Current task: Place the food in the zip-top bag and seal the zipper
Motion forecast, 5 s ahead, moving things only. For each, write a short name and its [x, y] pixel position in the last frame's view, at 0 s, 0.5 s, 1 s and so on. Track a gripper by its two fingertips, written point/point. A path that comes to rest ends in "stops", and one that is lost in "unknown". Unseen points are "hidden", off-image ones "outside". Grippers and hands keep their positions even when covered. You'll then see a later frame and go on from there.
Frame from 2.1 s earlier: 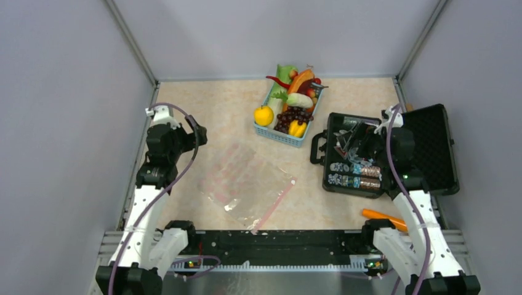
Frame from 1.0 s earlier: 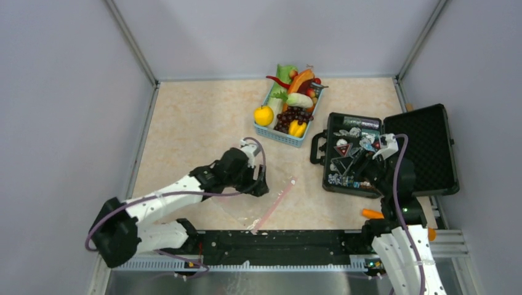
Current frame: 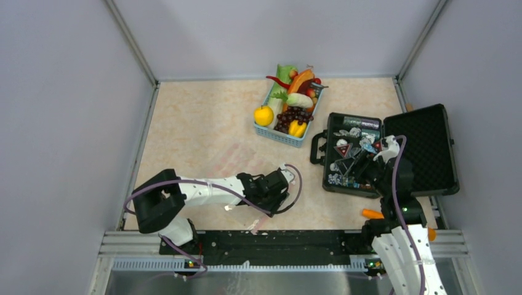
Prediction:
robot's left gripper: [264, 204]/[274, 212] [270, 208]/[270, 208] [271, 202]/[271, 202] [264, 195]/[274, 202] [258, 200]/[272, 210] [265, 205]/[267, 206] [264, 202]/[264, 202] [269, 200]/[269, 200] [268, 196]/[268, 196] [269, 195]/[269, 195] [264, 189]/[276, 198]
robot's right gripper: [336, 161]/[350, 165] [336, 161]/[349, 165] [336, 162]/[349, 167] [328, 165]/[338, 169] [309, 176]/[317, 178] [291, 178]/[299, 180] [280, 175]/[289, 178] [276, 169]/[276, 169] [277, 166]/[280, 167] [276, 171]/[276, 171] [276, 170]/[276, 170]

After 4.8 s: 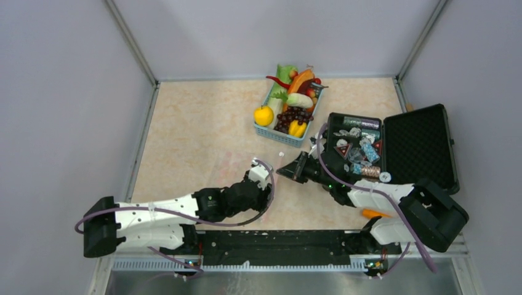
clear zip-top bag: [241, 183] [245, 181] [248, 180] [249, 179] [250, 178] [251, 178] [253, 178] [255, 176] [257, 174] [258, 172] [260, 167]
robot's left gripper: [261, 189]/[272, 197] [270, 190]/[277, 195] [272, 190]/[273, 190] [272, 191]/[273, 192] [269, 189]/[270, 190] [269, 188]/[273, 190] [271, 189]/[276, 192] [274, 189]/[274, 189] [276, 185]/[276, 185] [277, 184]/[277, 184] [277, 178]/[277, 178]
robot's right gripper: [277, 170]/[277, 170] [277, 169]/[277, 169] [283, 170]/[283, 170] [281, 169]/[281, 169] [280, 169]/[280, 169] [280, 172]/[280, 172] stops

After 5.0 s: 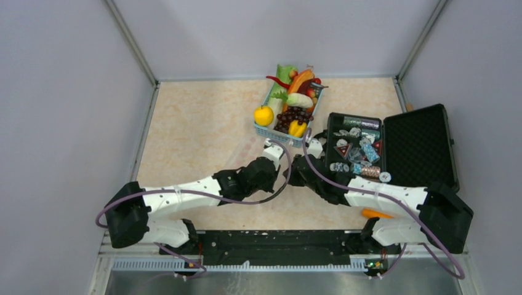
clear zip-top bag: [260, 167] [265, 162] [262, 152] [244, 139] [247, 166] [243, 166] stops
robot's left gripper: [276, 178]/[276, 178] [265, 161]/[265, 161] [252, 144]/[252, 144] [222, 124]/[222, 124] [230, 161]/[230, 161] [236, 159]/[236, 159] [239, 160]/[239, 160] [244, 163]/[244, 163] stops
robot's right gripper: [284, 173]/[284, 173] [291, 171]/[291, 171] [271, 153]/[272, 153] [247, 138]/[247, 138] [262, 160]/[263, 160] [266, 153]/[273, 152] [299, 125]/[309, 126] [270, 113]/[286, 114] [256, 113]/[274, 112] [253, 114]/[271, 112] [257, 116]/[271, 115]

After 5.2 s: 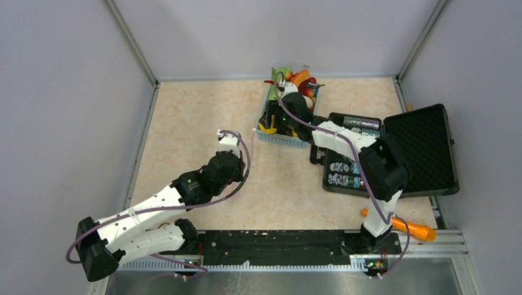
yellow apple: [268, 124] [268, 132] [265, 143] [261, 155] [264, 159] [265, 159] [262, 154] [257, 153] [258, 163] [261, 167] [267, 162]
robot's left gripper: [244, 164]/[244, 164] [244, 166]/[244, 166] [248, 168]/[248, 168] [251, 167]/[251, 167] [252, 166]/[252, 166] [254, 165]/[254, 165] [254, 166]/[254, 166] [254, 166]/[254, 166] [247, 163]/[247, 163] [253, 158]/[253, 158] [254, 157]/[254, 157]
robot's right gripper: [261, 121]/[275, 119] [264, 128]/[277, 127] [267, 135]/[277, 133] [255, 153]/[265, 151] [259, 162]/[272, 159] [259, 154]/[273, 151] [257, 151]/[267, 150] [252, 149]/[262, 149] [253, 164]/[265, 160] [253, 163]/[266, 160] [255, 160]/[269, 156]

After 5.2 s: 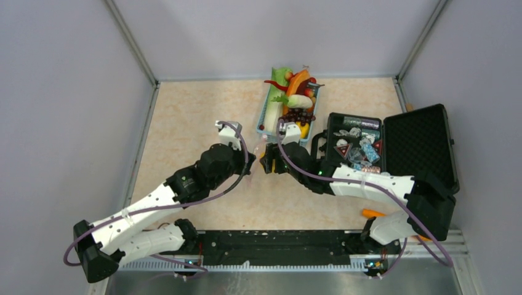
clear zip-top bag: [250, 165] [247, 174] [245, 180] [244, 178] [248, 169] [250, 165] [251, 164] [253, 156] [258, 155] [260, 161] [260, 171]
yellow apple: [270, 160] [271, 153] [271, 148] [267, 151] [262, 154] [261, 160] [263, 161] [262, 161] [270, 154] [277, 152] [275, 146]
robot's left gripper: [255, 156]/[255, 156] [256, 158]/[256, 158] [262, 162]/[262, 162] [256, 159]/[256, 159] [254, 154]/[254, 154] [256, 155]/[256, 155] [261, 156]/[261, 156] [261, 151]/[261, 151] [261, 147]/[261, 147] [266, 152]/[266, 152] [265, 155]/[265, 155]
robot's right gripper: [263, 159]/[278, 156] [276, 150]/[290, 149] [265, 144]/[275, 143] [263, 149]/[272, 147] [254, 157]/[265, 152] [255, 157]/[267, 153] [256, 158]/[268, 157] [255, 169]/[263, 160] [263, 157]/[274, 145] [274, 155]/[283, 149] [277, 142]/[283, 138]

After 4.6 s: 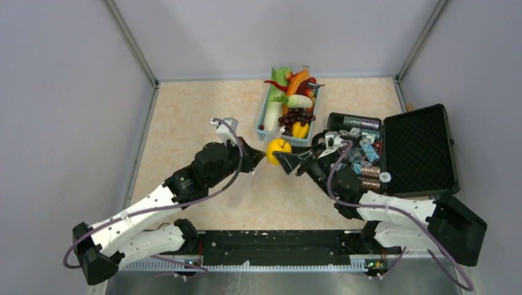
clear zip-top bag: [260, 162] [260, 175] [261, 184] [251, 164] [243, 162] [242, 166] [242, 173] stops
yellow apple: [279, 152] [273, 144] [264, 144] [257, 156] [255, 162] [268, 149] [286, 131] [276, 122] stops
robot's left gripper: [264, 153]/[264, 153] [265, 155]/[265, 155] [258, 157]/[258, 157] [251, 150]/[251, 150] [254, 151]/[254, 151] [249, 156]/[249, 156] [247, 159]/[247, 159] [245, 160]/[245, 160] [244, 159]/[244, 159] [246, 159]/[246, 159] [251, 161]/[251, 161]
robot's right gripper: [275, 150]/[284, 146] [272, 141]/[279, 138] [261, 142]/[268, 139] [251, 156]/[260, 150] [243, 166]/[253, 154] [266, 152]/[278, 146] [283, 128]/[297, 128] [268, 117]/[282, 115] [266, 121]/[287, 115] [265, 126]/[280, 122] [253, 154]/[262, 153]

